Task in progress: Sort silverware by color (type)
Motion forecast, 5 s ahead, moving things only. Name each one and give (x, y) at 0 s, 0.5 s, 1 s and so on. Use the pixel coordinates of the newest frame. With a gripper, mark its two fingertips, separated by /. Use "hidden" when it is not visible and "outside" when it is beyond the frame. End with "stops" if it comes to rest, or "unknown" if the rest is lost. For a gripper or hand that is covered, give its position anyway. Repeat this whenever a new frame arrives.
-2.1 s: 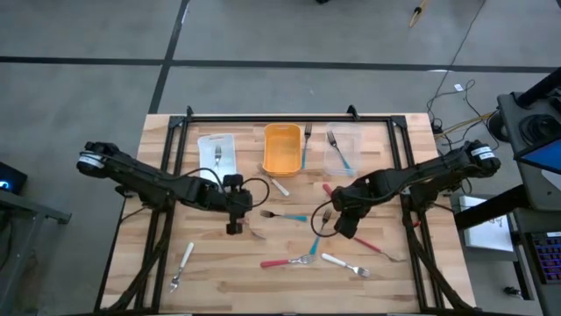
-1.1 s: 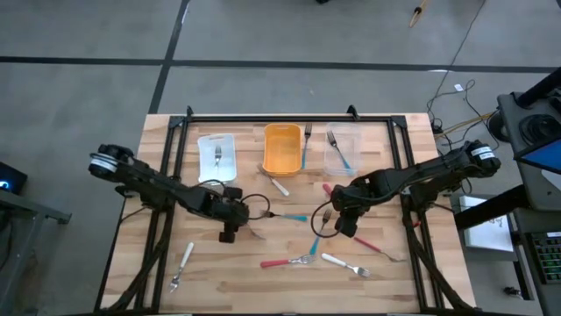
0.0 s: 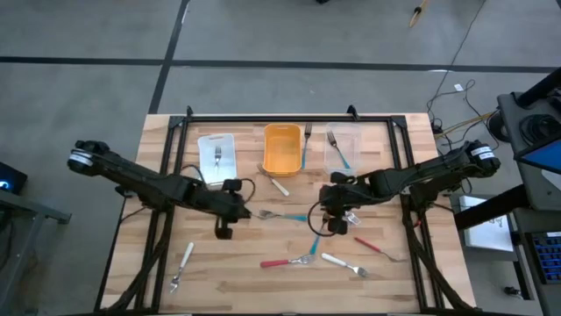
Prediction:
red-handled fork: (245, 212) (245, 223) (257, 238) (263, 233) (269, 229) (274, 225) (279, 225) (279, 220) (284, 195) (291, 176) (287, 173)
robot's left gripper: (251, 215)/(251, 216) (253, 226)/(252, 227) (266, 241)/(265, 242) (275, 241)/(274, 243) (280, 232)/(279, 233) (284, 227)/(283, 229) (285, 227)/(284, 229) (288, 220)/(284, 226) (286, 195)/(283, 205) (284, 175)/(286, 185) (285, 171)/(288, 179)
robot's right gripper: (320, 210)/(320, 207) (292, 214)/(291, 211) (287, 229)/(284, 224) (285, 234)/(279, 222) (283, 239)/(277, 226) (282, 238)/(275, 226) (278, 229)/(277, 228) (278, 225)/(278, 225) (286, 200)/(286, 199) (291, 166)/(292, 165) (282, 167)/(283, 166)

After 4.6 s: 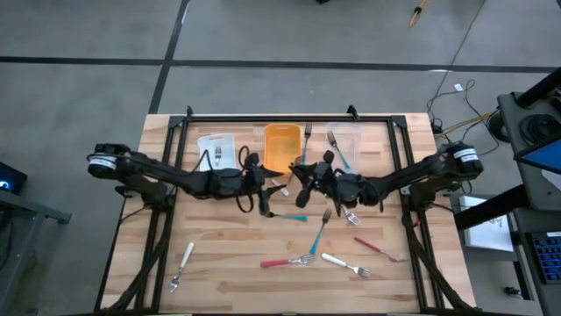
red-handled fork: (292, 173) (286, 173) (283, 171) (284, 166) (285, 169) (286, 169) (284, 164) (282, 155) (283, 145) (282, 146) (282, 150)
robot's left gripper: (284, 174)/(286, 183) (285, 170)/(288, 178) (288, 176)/(288, 177) (286, 166)/(287, 166) (291, 176)/(292, 177) (292, 178)/(292, 179) (292, 177)/(292, 178) (286, 160)/(287, 169) (260, 130)/(264, 142) (238, 117)/(244, 128) (236, 116)/(242, 127)
robot's right gripper: (290, 166)/(290, 165) (281, 167)/(282, 166) (281, 165)/(284, 162) (288, 161)/(294, 154) (292, 171)/(295, 163) (286, 176)/(288, 168) (280, 167)/(281, 166) (279, 150)/(280, 149) (277, 130)/(278, 129) (273, 142)/(274, 141) (278, 146)/(279, 146)

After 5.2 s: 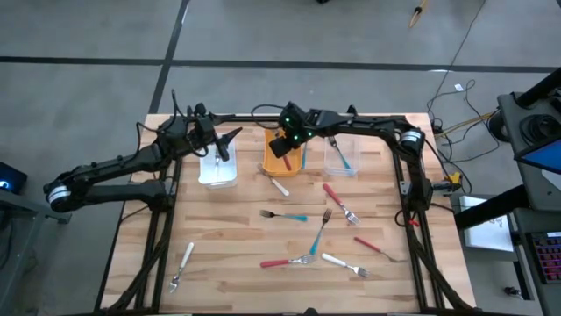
blue-handled fork: (284, 216) (284, 216) (284, 216) (284, 216) (284, 216) (284, 216) (284, 216) (284, 216) (284, 216) (305, 187) (326, 159)
robot's left gripper: (236, 116)/(242, 127) (236, 116)/(242, 126) (241, 129)/(245, 138) (251, 175)/(252, 184) (255, 194)/(256, 203) (258, 191)/(259, 203) (257, 185)/(259, 197) (257, 185)/(259, 196) (258, 162)/(261, 176) (245, 160)/(249, 174) (233, 154)/(237, 167)
robot's right gripper: (278, 148)/(279, 148) (278, 148)/(281, 146) (297, 162)/(298, 160) (315, 175)/(316, 172) (317, 187)/(318, 184) (302, 204)/(302, 201) (286, 217)/(286, 213) (281, 220)/(281, 214) (281, 218)/(281, 218) (292, 201)/(292, 201) (320, 154)/(320, 154)

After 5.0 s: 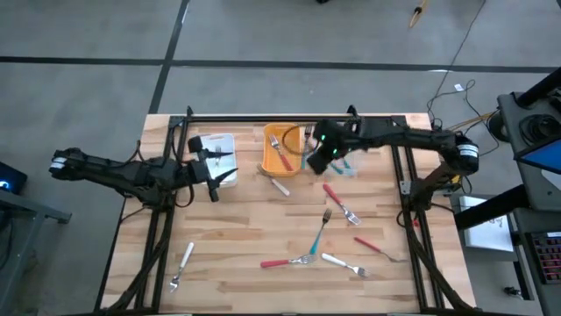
blue-handled fork: (326, 159) (345, 146) (344, 149) (342, 150) stops
robot's left gripper: (233, 154)/(237, 167) (232, 153)/(237, 167) (233, 153)/(237, 167) (233, 153)/(237, 167) (233, 153)/(237, 167) (233, 154)/(237, 167) (235, 161)/(239, 173) (232, 215)/(236, 222) (201, 244)/(208, 252) (187, 242)/(195, 250) (186, 250)/(194, 257)
robot's right gripper: (320, 154)/(320, 154) (340, 142)/(340, 142) (340, 144)/(340, 144) (338, 146)/(338, 146) (337, 147)/(339, 146) (331, 145)/(333, 144) (310, 156)/(312, 154) (305, 159)/(307, 157) stops

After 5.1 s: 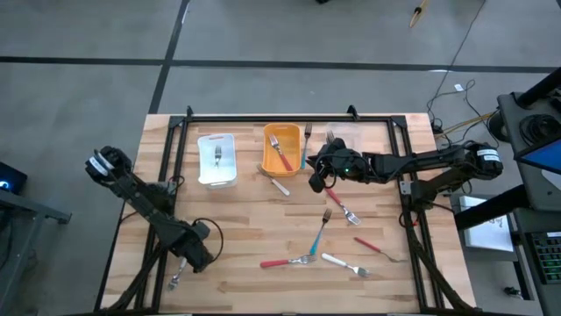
white-handled fork: (181, 267) (184, 261) (207, 246) hidden hidden hidden hidden hidden hidden hidden hidden
robot's left gripper: (187, 250)/(194, 257) (194, 251)/(196, 254) (220, 239)/(221, 242) (234, 228)/(234, 231) (232, 229)/(231, 232) (230, 229)/(228, 232) (232, 227)/(227, 234) (232, 218)/(237, 226) (230, 226)/(238, 227) (227, 229)/(236, 227) (214, 223)/(225, 221)
robot's right gripper: (306, 161)/(307, 159) (306, 161)/(307, 159) (306, 161)/(307, 159) (306, 161)/(307, 159) (305, 162)/(307, 160) (305, 164)/(307, 162) (305, 164)/(307, 162) (305, 164)/(307, 162) (308, 155)/(309, 152) (318, 141)/(319, 139) (318, 140)/(319, 138)

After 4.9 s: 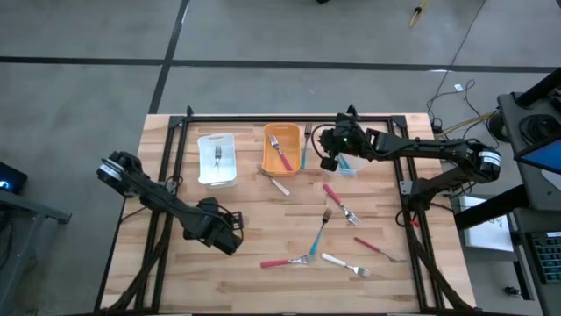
white-handled fork: hidden hidden (213, 230) (214, 230) (235, 231) hidden hidden hidden (236, 231) (232, 224) (229, 192)
robot's left gripper: (215, 223)/(226, 221) (212, 223)/(223, 221) (211, 230)/(218, 231) (216, 231)/(217, 231) (224, 219)/(224, 219) (245, 220)/(245, 220) (238, 225)/(238, 225) (230, 229)/(239, 232) (231, 229)/(235, 230) (236, 222)/(236, 222) (234, 191)/(235, 191)

